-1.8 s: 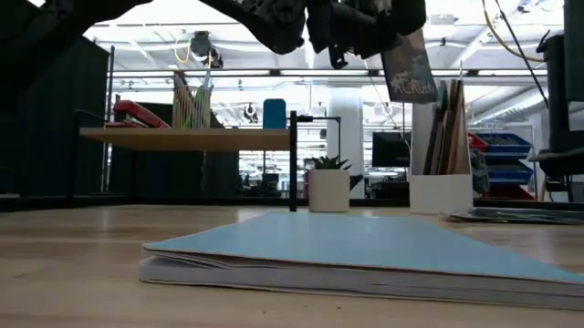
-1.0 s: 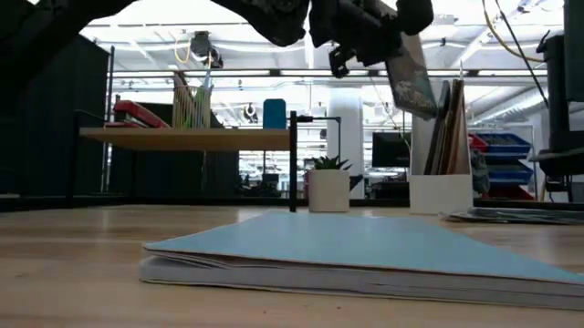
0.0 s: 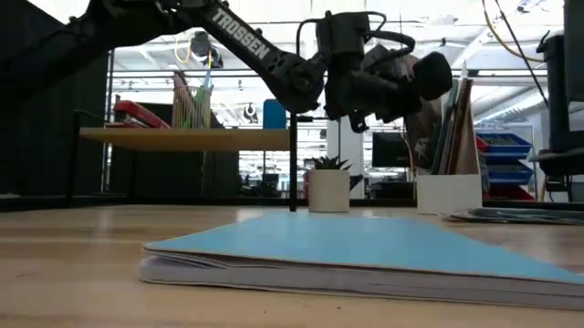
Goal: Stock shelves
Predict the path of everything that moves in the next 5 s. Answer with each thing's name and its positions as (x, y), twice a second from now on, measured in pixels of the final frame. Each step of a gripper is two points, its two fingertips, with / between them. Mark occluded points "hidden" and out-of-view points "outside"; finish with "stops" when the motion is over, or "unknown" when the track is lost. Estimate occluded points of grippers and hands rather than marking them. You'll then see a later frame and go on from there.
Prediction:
dark illustrated book: (423, 121) (424, 125) (424, 127) (424, 127) (424, 127) (424, 127) (423, 127) (420, 128) (422, 134) (424, 142) (422, 143)
left gripper: (420, 108)/(424, 105) (421, 112)/(426, 109) (422, 114)/(426, 110) (422, 114)/(426, 110) (422, 114)/(426, 110) (422, 114)/(426, 110) (422, 114)/(426, 110) (420, 115)/(424, 111) (411, 118)/(431, 112) (403, 106)/(436, 104) (403, 106)/(436, 104)
right gripper: outside outside (439, 8)/(443, 10) (424, 28)/(429, 27) (404, 60)/(411, 60) (410, 74)/(416, 75) (415, 87)/(422, 89) (418, 95)/(425, 96) (429, 95)/(436, 96) (436, 92)/(443, 93) (438, 86)/(445, 87)

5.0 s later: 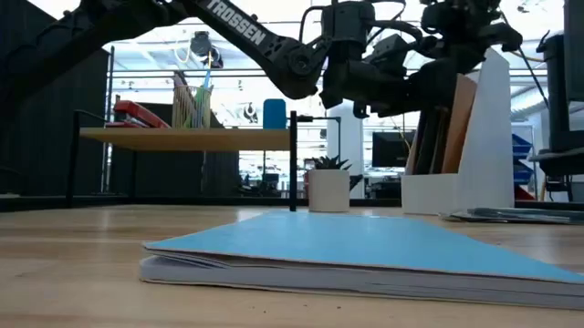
blue Yellowstone book: (365, 255) (365, 255) (365, 255) (365, 255) (365, 255) (365, 255) (365, 255) (362, 256) (343, 258) (323, 259) (318, 254)
left gripper: (403, 106)/(436, 104) (401, 104)/(436, 102) (389, 74)/(415, 67) (376, 45)/(393, 33) (342, 44)/(369, 18) (265, 122)/(299, 103) (219, 186)/(243, 181) (207, 227)/(232, 224) (222, 230)/(256, 231) (215, 221)/(239, 223) (192, 202)/(205, 205)
right gripper: (438, 86)/(445, 87) (417, 51)/(424, 51) (443, 27)/(452, 31) (468, 3)/(480, 10) (451, 63)/(475, 65) (434, 148)/(466, 155) (433, 203)/(485, 229) (414, 207)/(475, 239) (400, 204)/(460, 239) (394, 204)/(452, 242) (390, 204)/(447, 242)

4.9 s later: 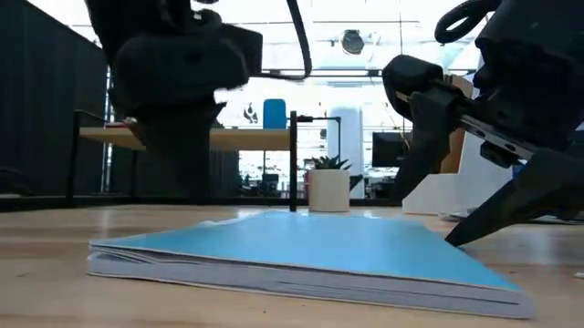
blue Yellowstone book: (316, 258) (326, 237) (336, 217) (410, 149) (396, 117) (377, 75) (370, 76) (354, 125) (348, 123) (347, 121) (348, 85)
left gripper: (190, 200)/(203, 202) (200, 214)/(214, 214) (210, 228)/(224, 226) (246, 229)/(262, 226) (266, 218)/(284, 213) (266, 104)/(280, 102) outside outside outside (332, 65)/(327, 57) (332, 64)/(328, 58)
right gripper: (391, 204)/(446, 242) (389, 202)/(449, 239) (388, 200)/(452, 236) (386, 154)/(428, 190) (390, 119)/(406, 149) (400, 52)/(398, 62) (373, 61)/(369, 66) (358, 118)/(352, 123) (352, 116)/(347, 122) (353, 106)/(348, 113) (360, 91)/(353, 100)

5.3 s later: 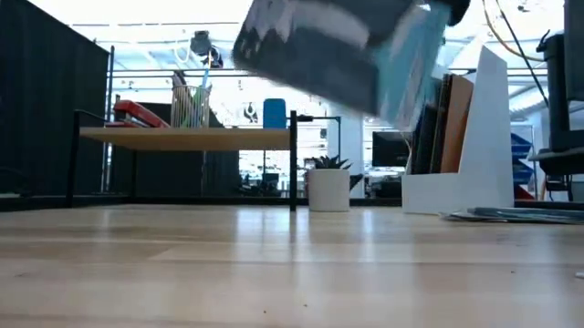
blue Yellowstone book: (345, 35) hidden hidden hidden hidden hidden (354, 2) (352, 6) (349, 5) (349, 2) (363, 4)

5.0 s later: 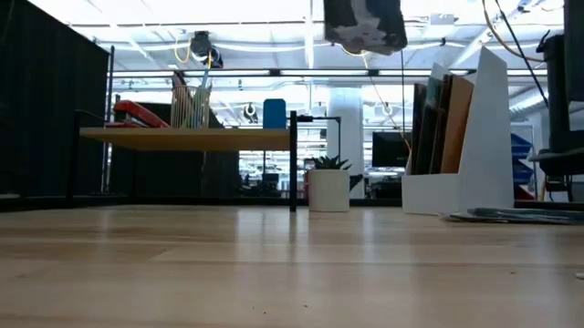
blue Yellowstone book: (363, 4) (384, 42) (400, 56) (409, 77) (413, 103) (418, 128) (419, 135) (421, 140) stops
left gripper: outside (385, 22)/(390, 18) (397, 36)/(402, 33) (405, 59)/(411, 55) (409, 87)/(417, 83) (413, 115)/(422, 111) (408, 112)/(430, 108) (404, 109)/(435, 106) outside outside (294, 48)/(307, 36)
right gripper: outside outside outside outside outside outside outside outside outside (465, 34)/(475, 38) (495, 117)/(506, 118)

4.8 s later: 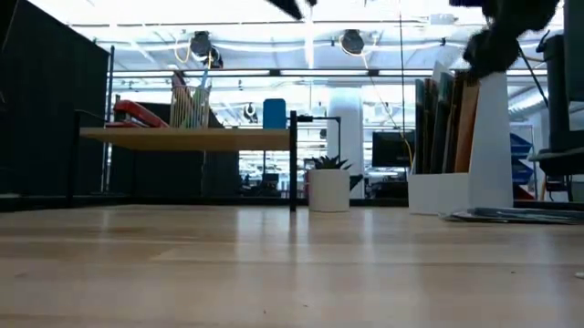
thin dark magazine: (520, 216) (520, 216) (488, 217) (450, 218) (423, 219) (423, 219) (423, 216) (421, 204) (418, 200) (422, 186) (419, 186)
left gripper: (300, 19)/(314, 5) (286, 90)/(296, 83) (283, 129)/(293, 124) (289, 151)/(299, 147) (302, 146)/(315, 141) (310, 146)/(324, 141) (314, 164)/(329, 160) (316, 180)/(333, 173) (303, 199)/(321, 183) (329, 182)/(349, 152) (318, 177)/(341, 138)
right gripper: (465, 80)/(476, 80) (540, 173)/(551, 176) (497, 196)/(505, 198) (467, 197)/(474, 198) (466, 180)/(476, 180) (478, 194)/(490, 193) (485, 213)/(495, 215) (483, 220)/(493, 224) stops

